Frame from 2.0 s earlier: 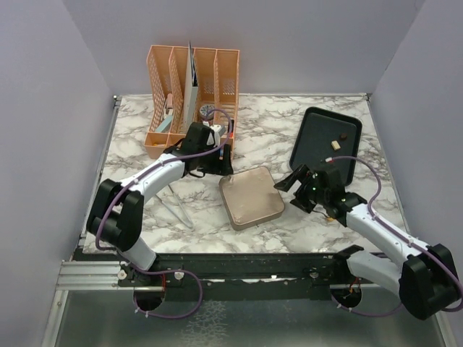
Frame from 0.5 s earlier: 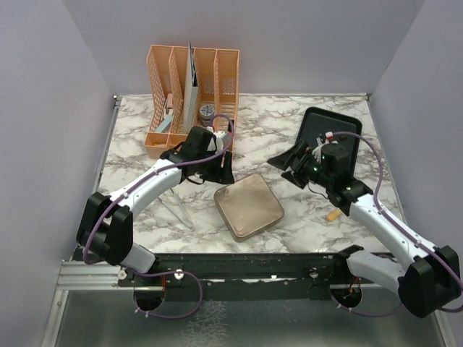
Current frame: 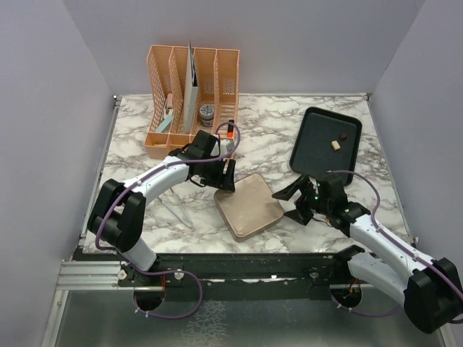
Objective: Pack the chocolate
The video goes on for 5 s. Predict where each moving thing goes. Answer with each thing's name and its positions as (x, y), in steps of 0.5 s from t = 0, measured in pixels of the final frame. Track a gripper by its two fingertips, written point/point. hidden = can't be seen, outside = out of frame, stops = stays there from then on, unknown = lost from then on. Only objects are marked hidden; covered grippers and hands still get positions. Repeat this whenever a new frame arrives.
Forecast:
rose-gold tin lid: (248, 205) (246, 204) (242, 196) (247, 187) (243, 184) (244, 183) (248, 181) (250, 186) (251, 192) (255, 194) (255, 194)
rose-gold chocolate tin base: (248, 208) (246, 207) (242, 201) (246, 193) (242, 190) (243, 190) (248, 187) (253, 190) (252, 199) stops
robot's left gripper: (221, 186)/(235, 190) (222, 187)/(233, 190) (221, 183)/(232, 185) (223, 183)/(233, 185) (220, 182)/(233, 183) (220, 184)/(235, 185) (224, 196)/(239, 196) (226, 209)/(245, 208) (225, 206)/(237, 207) (230, 187)/(247, 190) (205, 167)/(227, 169)
robot's right gripper: (274, 196)/(285, 213) (273, 200)/(279, 215) (270, 196)/(273, 204) (269, 190)/(271, 195) (263, 191)/(264, 196) (264, 189)/(264, 193) (269, 178)/(272, 182) (267, 175)/(268, 178) (273, 190)/(277, 194) (276, 196)/(287, 204) (275, 192)/(289, 201)

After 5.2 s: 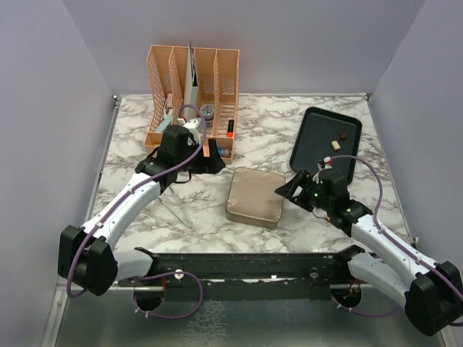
rose-gold chocolate tin base: (255, 200) (255, 200) (255, 200) (254, 199) (251, 198) (248, 196) stops
robot's left gripper: (204, 164)/(225, 165) (221, 177)/(235, 178) (228, 180)/(239, 181) (232, 180)/(243, 182) (231, 182)/(243, 185) (226, 182)/(243, 184) (224, 177)/(240, 179) (238, 167)/(249, 168) (235, 167)/(248, 168) (231, 171)/(242, 169) (234, 171)/(241, 168)
robot's right gripper: (277, 191)/(290, 199) (273, 185)/(287, 192) (273, 183)/(286, 191) (273, 183)/(283, 190) (273, 183)/(279, 189) (273, 174)/(274, 182) (272, 179)/(273, 185) (274, 187)/(277, 193) stops

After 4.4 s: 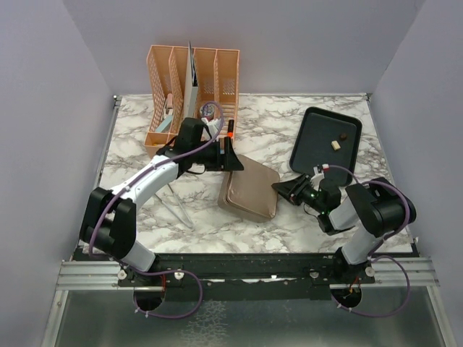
rose-gold tin lid: (253, 187) (256, 187) (250, 192) (242, 195) (244, 195) (246, 194) (256, 190) (260, 188) (261, 188) (264, 183) (263, 182)
rose-gold chocolate tin base: (247, 192) (248, 193) (245, 197) (242, 200) (244, 200) (246, 200) (254, 197) (259, 196) (259, 194) (260, 190) (258, 189)
robot's left gripper: (232, 169)/(244, 168) (232, 171)/(241, 168) (241, 167)/(245, 163) (226, 167)/(238, 165) (210, 196)/(226, 195) (221, 201)/(227, 198) (232, 187)/(236, 183) (238, 197)/(246, 194) (236, 189)/(245, 186) (243, 173)/(249, 169) (242, 168)/(250, 166)
robot's right gripper: (273, 186)/(275, 189) (274, 187)/(275, 189) (271, 189)/(272, 191) (271, 189)/(271, 191) (270, 190)/(271, 191) (272, 188)/(273, 190) (275, 185)/(277, 188) (279, 179)/(282, 182) (279, 183)/(284, 188) (279, 186)/(285, 192) (277, 188)/(283, 194)

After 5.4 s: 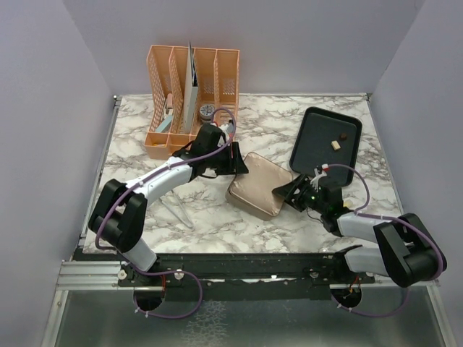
robot's left gripper: (240, 173)/(249, 172) (247, 163)/(255, 160) (244, 167)/(252, 164) (231, 187)/(240, 185) (217, 189)/(225, 186) (219, 208)/(225, 205) (223, 210)/(229, 206) (225, 210)/(231, 207) (226, 210)/(232, 206) (223, 212)/(230, 209) (230, 192)/(239, 189)
robot's right gripper: (273, 190)/(281, 198) (270, 190)/(277, 199) (267, 190)/(277, 199) (275, 177)/(289, 183) (266, 173)/(284, 168) (241, 203)/(256, 187) (235, 210)/(245, 191) (235, 210)/(241, 194) (238, 209)/(242, 197) (238, 199)/(242, 194) (258, 172)/(278, 168)

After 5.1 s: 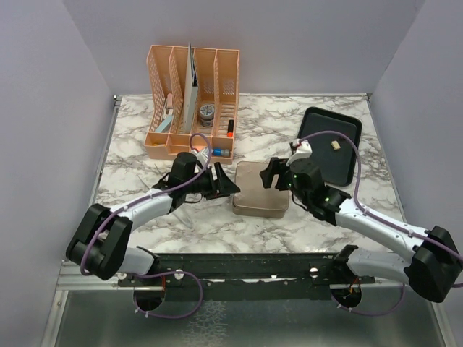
rose-gold tin lid: (261, 186) (263, 186) (263, 186) (266, 188) (266, 189) (260, 183) (261, 176) (265, 174) (267, 170) (261, 170) (257, 172)
rose-gold chocolate tin base: (261, 192) (262, 192) (263, 192) (266, 195) (266, 196) (259, 190) (252, 184) stops
robot's left gripper: (230, 193)/(240, 189) (236, 195)/(245, 192) (240, 196)/(247, 191) (247, 203)/(252, 197) (241, 202)/(249, 198) (234, 190)/(243, 189) (234, 191)/(244, 189) (240, 193)/(250, 191) (230, 173)/(242, 172) (223, 170)/(234, 167) (226, 176)/(235, 174)
robot's right gripper: (262, 172)/(282, 171) (276, 185)/(291, 191) (276, 185)/(285, 191) (280, 186)/(291, 193) (278, 189)/(289, 195) (278, 187)/(285, 193) (273, 182)/(273, 186) (271, 185)/(271, 187) (274, 183)/(274, 183) (268, 182)/(268, 183) (265, 185)/(265, 185)

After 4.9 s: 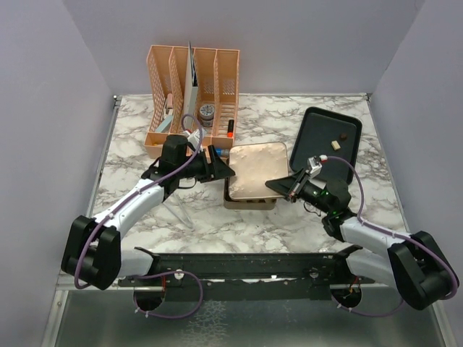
rose-gold tin lid: (258, 171) (254, 176) (255, 176) (249, 176) (248, 175) (249, 176) (249, 177) (249, 176) (252, 178) stops
robot's left gripper: (225, 175)/(234, 172) (221, 180)/(233, 177) (212, 176)/(225, 175) (212, 177)/(225, 176) (217, 182)/(228, 180) (220, 178)/(229, 176) (220, 179)/(229, 176) (223, 182)/(229, 181) (225, 183)/(231, 182) (226, 182)/(234, 181) (222, 184)/(232, 182)
robot's right gripper: (266, 183)/(266, 184) (263, 188)/(263, 189) (263, 187)/(263, 188) (255, 185)/(256, 186) (254, 183)/(254, 185) (255, 184)/(255, 185) (256, 187)/(257, 189) (259, 184)/(261, 188) (271, 187)/(277, 195) (278, 181)/(289, 190) (276, 186)/(285, 189)

